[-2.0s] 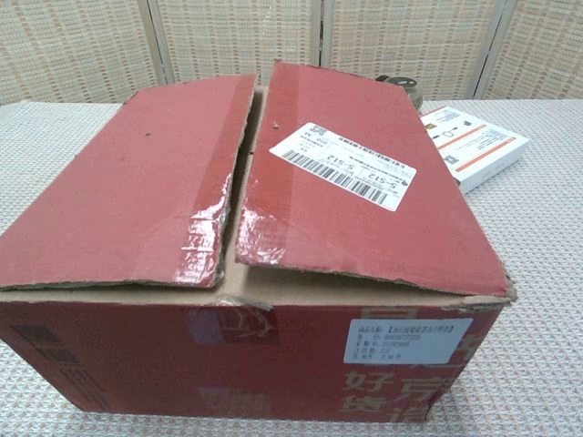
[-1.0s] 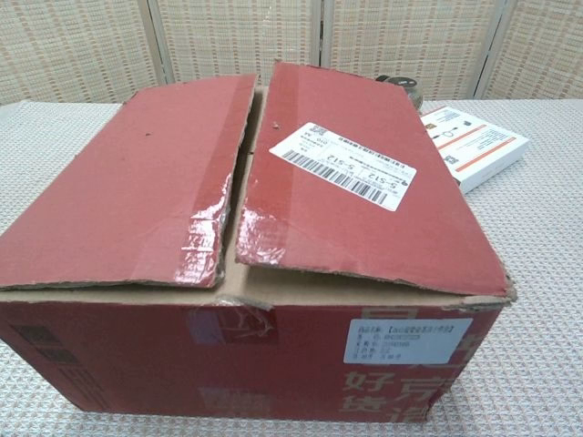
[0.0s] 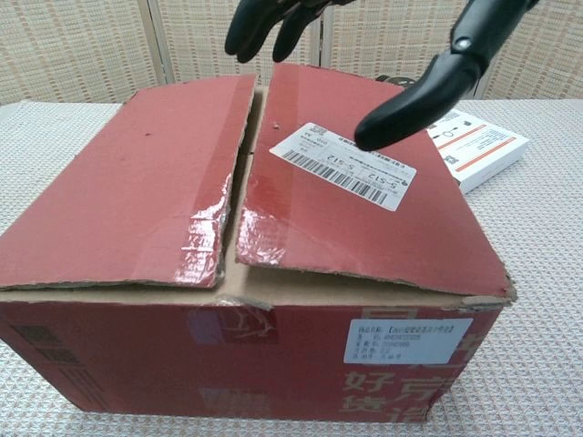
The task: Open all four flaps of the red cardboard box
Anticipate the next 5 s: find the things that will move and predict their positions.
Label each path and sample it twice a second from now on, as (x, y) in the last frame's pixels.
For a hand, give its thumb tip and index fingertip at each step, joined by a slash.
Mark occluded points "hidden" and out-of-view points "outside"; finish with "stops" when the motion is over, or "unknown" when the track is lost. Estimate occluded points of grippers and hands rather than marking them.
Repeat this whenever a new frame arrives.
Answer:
left robot hand: outside outside outside outside outside outside outside (0, 77)/(29, 46) (98, 77)/(171, 62) (204, 117)/(287, 122) (238, 187)/(309, 170)
right robot hand: (360, 141)/(230, 50) (258, 181)/(192, 134) (250, 208)/(216, 168) (255, 212)/(241, 169) (258, 171)/(262, 138) (371, 38)/(347, 44) outside outside outside outside outside

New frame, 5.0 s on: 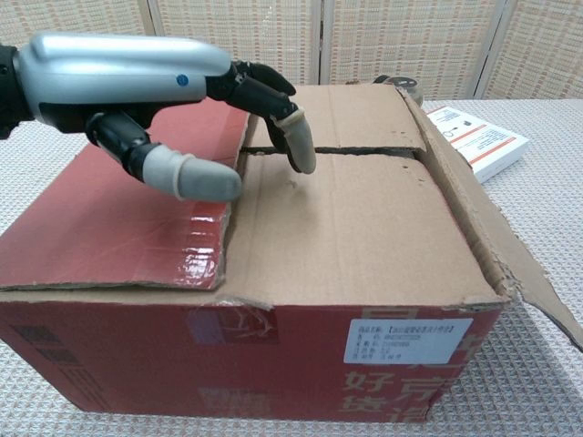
left robot hand: (238, 187)/(309, 170) (231, 203)/(282, 187) (216, 172)/(250, 170) (162, 76)/(208, 105) outside outside outside (0, 68)/(61, 12) (32, 92)/(83, 17) (33, 104)/(85, 25) (30, 106)/(81, 28)
right robot hand: outside outside outside outside outside outside outside (581, 105)/(528, 0) (476, 117)/(396, 0) (403, 154)/(325, 37) (344, 152)/(302, 43)

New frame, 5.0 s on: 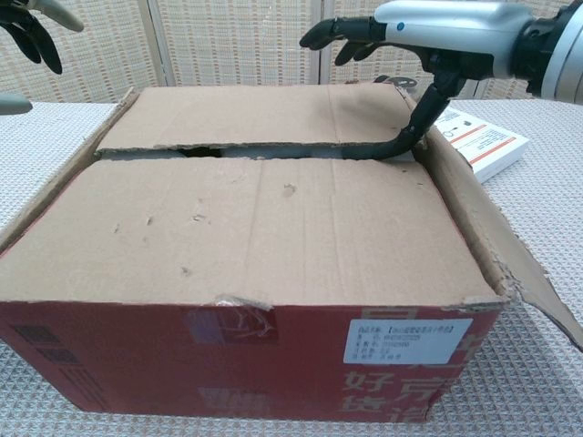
left robot hand: (30, 106)/(81, 28) (25, 103)/(77, 24) (16, 104)/(68, 25) (16, 109)/(69, 30) (18, 104)/(70, 24) (16, 101)/(66, 22) (8, 103)/(57, 24) (8, 107)/(58, 28) (9, 107)/(58, 29) (12, 105)/(62, 25) outside
right robot hand: (344, 152)/(302, 43) (359, 55)/(312, 7) outside outside (430, 8)/(373, 0) (442, 38)/(369, 28) (423, 99)/(346, 86) (403, 148)/(332, 125) (395, 107)/(318, 107) (410, 0)/(313, 51) outside

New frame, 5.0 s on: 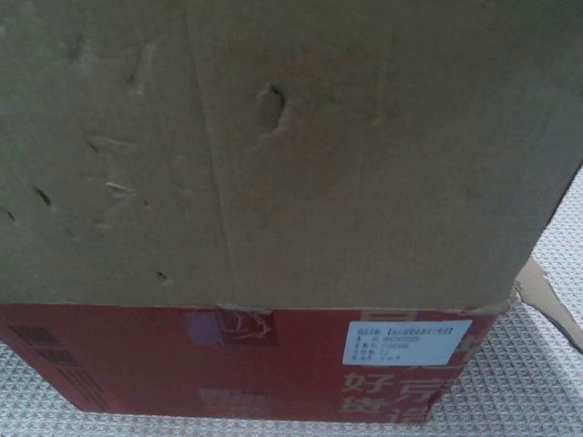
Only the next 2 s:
left robot hand: outside (18, 101)/(68, 23) (0, 91)/(30, 15) outside outside
right robot hand: outside (492, 0)/(351, 120) (483, 0)/(373, 57) (581, 0)/(490, 25) outside

